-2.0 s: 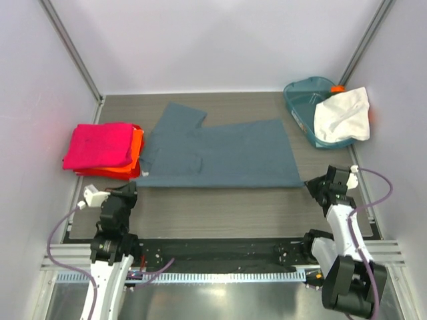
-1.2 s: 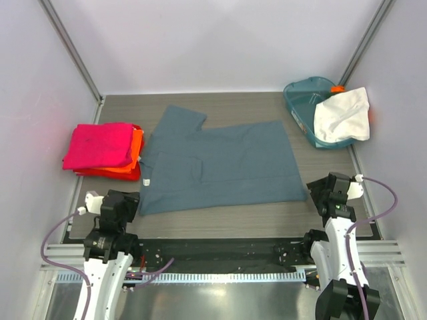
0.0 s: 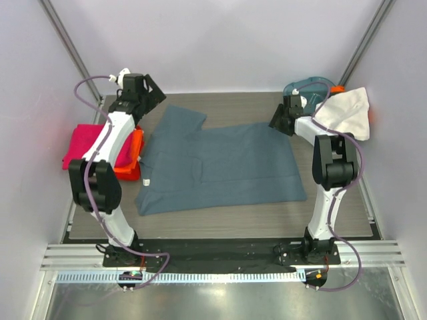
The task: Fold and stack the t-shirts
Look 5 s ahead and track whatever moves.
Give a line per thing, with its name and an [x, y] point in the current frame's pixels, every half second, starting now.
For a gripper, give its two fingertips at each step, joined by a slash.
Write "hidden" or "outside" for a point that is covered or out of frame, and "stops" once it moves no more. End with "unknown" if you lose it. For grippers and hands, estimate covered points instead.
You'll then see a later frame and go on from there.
robot's left gripper: [145, 109]/[162, 95] [156, 105]/[172, 94] [157, 106]/[172, 96] [160, 113]/[173, 105] [166, 111]/[172, 107] [171, 108]/[171, 108] [172, 112]/[173, 111] [171, 103]/[171, 103] [167, 107]/[167, 107] [157, 109]/[157, 109] [153, 116]/[153, 116]
robot's right gripper: [271, 126]/[282, 131] [273, 122]/[285, 125] [276, 122]/[278, 122] [276, 122]/[276, 122] [277, 122]/[277, 122] [278, 122]/[278, 122] [280, 131]/[280, 131] [283, 124]/[284, 124] [286, 129]/[286, 129] [286, 131]/[286, 132] [289, 137]/[290, 138]

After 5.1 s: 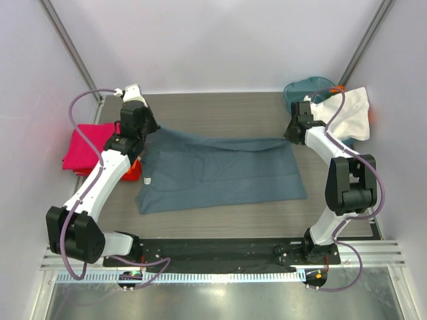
blue-grey t-shirt: [218, 171] [219, 176] [220, 179] stops
robot's left gripper: [153, 118]/[153, 118] [151, 133]/[151, 133] [149, 149]/[149, 149] [154, 172]/[154, 172] [152, 178]/[160, 175] [160, 182]/[173, 177] [172, 180]/[187, 180] [178, 181]/[190, 183] [183, 183]/[185, 183] [182, 183]/[182, 183] [180, 185]/[180, 185]
robot's right gripper: [290, 139]/[290, 139] [294, 145]/[294, 145] [294, 155]/[295, 155] [293, 163]/[298, 167] [292, 156]/[301, 163] [289, 161]/[296, 168] [287, 168]/[292, 175] [288, 169]/[293, 177] stops

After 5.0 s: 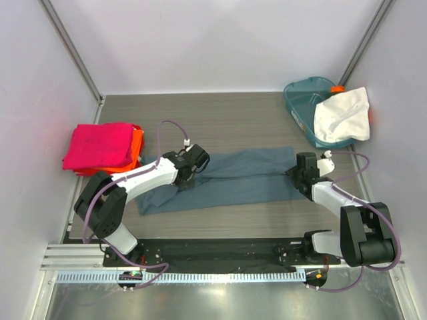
robot's left gripper: [180, 185]/[180, 185] [180, 187]/[180, 187] [181, 189]/[181, 189] [181, 191]/[181, 191] [178, 191]/[188, 195] [172, 169]/[183, 170] [164, 164]/[173, 163] [160, 159]/[164, 157] [166, 159]/[167, 159] [166, 148]/[168, 147] [165, 144]/[168, 143]
robot's right gripper: [289, 172]/[293, 178] [291, 170]/[292, 171] [296, 154]/[296, 155] [297, 174]/[297, 174] [299, 169]/[305, 178] [294, 150]/[294, 150] [291, 154]/[291, 154] [299, 154]/[299, 154] [305, 156]/[305, 156] [285, 140]/[291, 144] [213, 144]/[221, 144]

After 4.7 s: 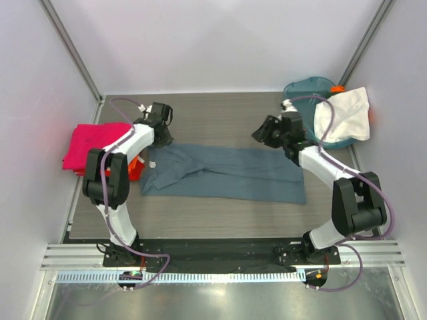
robot's left gripper: [163, 145]/[167, 144] [166, 151]/[168, 150] [165, 156]/[166, 155] stops
robot's right gripper: [252, 135]/[260, 138] [196, 149]/[204, 148] [191, 163]/[196, 162] [196, 166]/[197, 166] [202, 183]/[206, 182] [193, 165]/[201, 162] [193, 162]/[200, 160] [196, 167]/[197, 167] [203, 183]/[205, 182] [198, 184]/[205, 182] [177, 167]/[185, 166]

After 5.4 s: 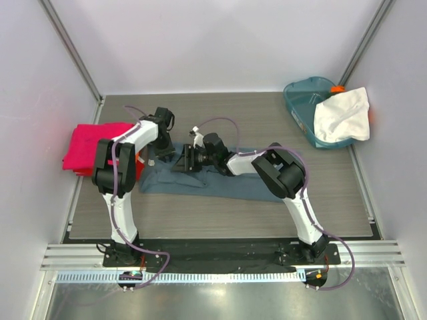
robot's left gripper: [167, 161]/[170, 160] [166, 161]/[170, 160] [161, 161]/[165, 159] [169, 172]/[170, 172] [174, 158]/[174, 158] [178, 150]/[178, 150] [208, 127]/[208, 127] [229, 125]/[231, 125] [210, 118]/[215, 117] [189, 145]/[201, 141] [192, 140]/[194, 139]
robot's right gripper: [171, 172]/[178, 172] [170, 205]/[176, 204] [195, 183]/[200, 181] [259, 172]/[259, 172] [278, 183]/[278, 183] [272, 193]/[272, 193] [205, 231]/[205, 231] [228, 184]/[231, 185] [253, 161]/[259, 162] [243, 135]/[253, 139] [244, 129]/[245, 129]

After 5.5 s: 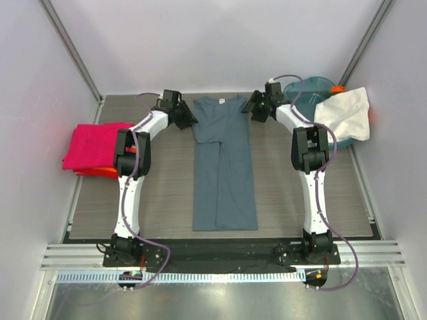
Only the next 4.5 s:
blue-grey t-shirt: [223, 165] [223, 165] [223, 165] [223, 165] [223, 165] [223, 165] [223, 161] [222, 145] [222, 140] [222, 139]
robot's left gripper: [193, 125]/[198, 122] [192, 165]/[201, 162] [188, 212]/[197, 210] [186, 224]/[195, 221] [187, 225]/[195, 223] [195, 225]/[197, 224] [197, 217]/[197, 217] [193, 181]/[193, 181] [195, 150]/[195, 150] [197, 142]/[197, 142]
robot's right gripper: [241, 113]/[250, 118] [250, 161]/[260, 165] [253, 208]/[264, 211] [252, 223]/[262, 225] [255, 225]/[256, 225] [255, 225]/[255, 225] [255, 212]/[255, 212] [255, 172]/[255, 172] [253, 151]/[253, 151] [250, 141]/[251, 141]

